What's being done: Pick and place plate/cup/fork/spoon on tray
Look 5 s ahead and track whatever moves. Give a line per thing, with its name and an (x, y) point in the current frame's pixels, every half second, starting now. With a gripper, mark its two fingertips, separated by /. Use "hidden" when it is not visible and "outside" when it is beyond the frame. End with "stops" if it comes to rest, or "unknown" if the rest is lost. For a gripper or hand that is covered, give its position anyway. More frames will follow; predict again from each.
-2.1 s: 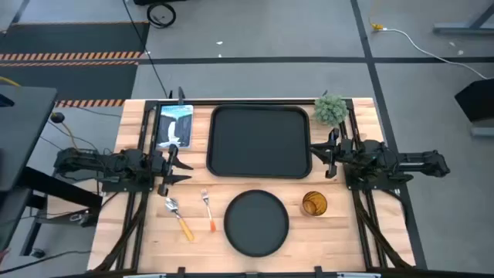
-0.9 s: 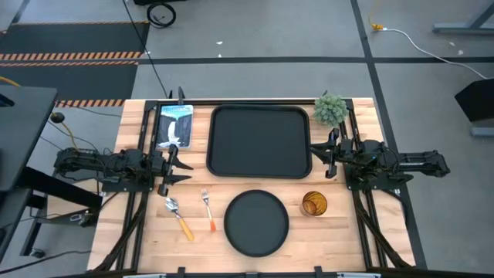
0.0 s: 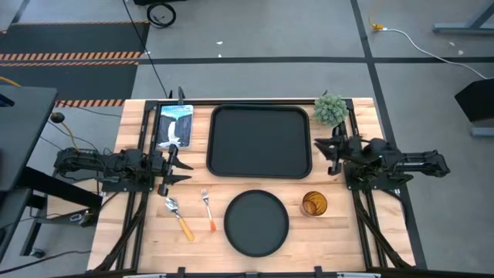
amber glass cup: (313, 204) (313, 204) (313, 204) (313, 204) (313, 204) (313, 204) (313, 204) (314, 204) (312, 192) (303, 154) (298, 121)
robot's right gripper: (315, 142)/(316, 139) (321, 140)/(320, 137) (311, 149)/(311, 148) (308, 173)/(308, 171) (311, 193)/(311, 188) (313, 197)/(312, 188) (312, 199)/(311, 190) (312, 196)/(312, 192) (310, 189)/(310, 188) (299, 147)/(299, 146) (301, 109)/(301, 109)

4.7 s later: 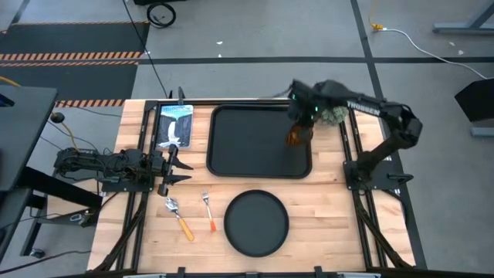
amber glass cup: (298, 134) (299, 112) stops
robot's right gripper: (301, 127)/(301, 126) (300, 106)/(301, 105) (301, 108)/(302, 105) (301, 105)/(303, 100) (274, 115)/(275, 108) (262, 169)/(263, 163) (264, 197)/(267, 191) (273, 205)/(277, 198) (273, 205)/(276, 201) (283, 202)/(286, 197) (283, 201)/(284, 200)

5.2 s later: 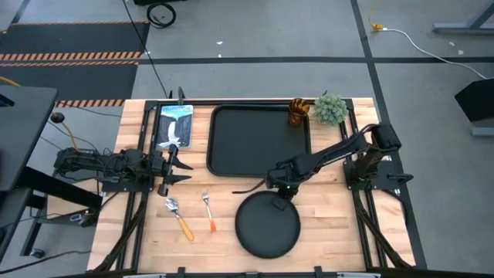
round black plate: (267, 225) (272, 197) (277, 163) (279, 149) stops
robot's left gripper: (193, 170)/(191, 177) (193, 170)/(191, 177) (193, 170)/(191, 177) (193, 170)/(191, 177) (193, 170)/(191, 177) (193, 170)/(191, 177) (192, 169)/(190, 176) (191, 167)/(189, 172) (194, 187)/(194, 191) (199, 197)/(202, 200) (202, 201)/(208, 203)
robot's right gripper: (284, 199)/(284, 199) (296, 182)/(296, 182) (304, 161)/(305, 161) (305, 151)/(306, 151) (306, 149)/(309, 150) (302, 139)/(306, 137) (286, 133)/(289, 130) (277, 157)/(279, 152) (279, 157)/(282, 152) (279, 159)/(281, 153) (279, 165)/(280, 159)

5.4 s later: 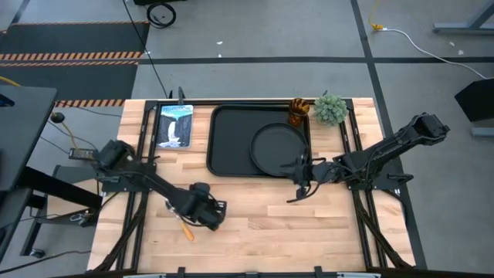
fork with orange handle: hidden hidden (206, 212) (216, 191) (229, 163) (232, 158) (234, 153) (236, 149) stops
robot's left gripper: (206, 206)/(212, 207) (204, 207)/(210, 207) (207, 208)/(207, 208) (219, 199)/(219, 200) (233, 152)/(233, 152) (235, 147)/(235, 147) (234, 146)/(237, 147) (224, 167)/(228, 170) (196, 197)/(201, 198) (181, 216)/(187, 216) (180, 224)/(185, 224)

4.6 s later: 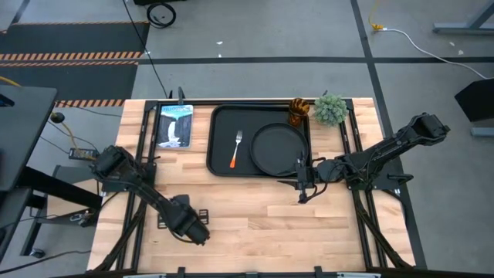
spoon with yellow handle: hidden hidden hidden (175, 222) (190, 195) (205, 168) (217, 155) (227, 145) stops
robot's left gripper: (182, 221)/(187, 220) (176, 226)/(182, 225) (170, 223)/(175, 223) (173, 222)/(175, 222) (182, 206)/(183, 206) (206, 167)/(207, 167) (224, 142)/(225, 142) stops

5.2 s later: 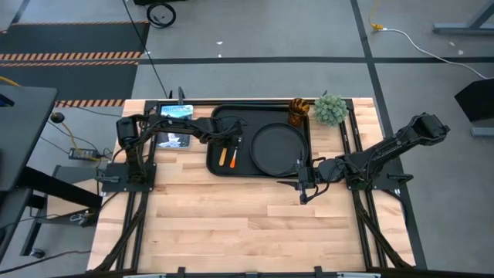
robot's left gripper: (226, 143)/(228, 143) (226, 144)/(228, 144) (224, 143)/(230, 144) (224, 143)/(229, 145) (218, 143)/(221, 148) (231, 154)/(230, 160) (219, 164)/(216, 172) (198, 168)/(195, 173) (194, 172)/(192, 177) (184, 182)/(182, 185) (183, 176)/(183, 176)
robot's right gripper: (277, 182)/(277, 176) (277, 182)/(277, 176) (277, 182)/(277, 176) (277, 182)/(277, 177) (277, 172)/(277, 166) (283, 143)/(284, 138) (297, 148)/(298, 143) (310, 144)/(310, 141) (309, 141)/(309, 141) (305, 146)/(306, 144) (305, 146)/(306, 144)

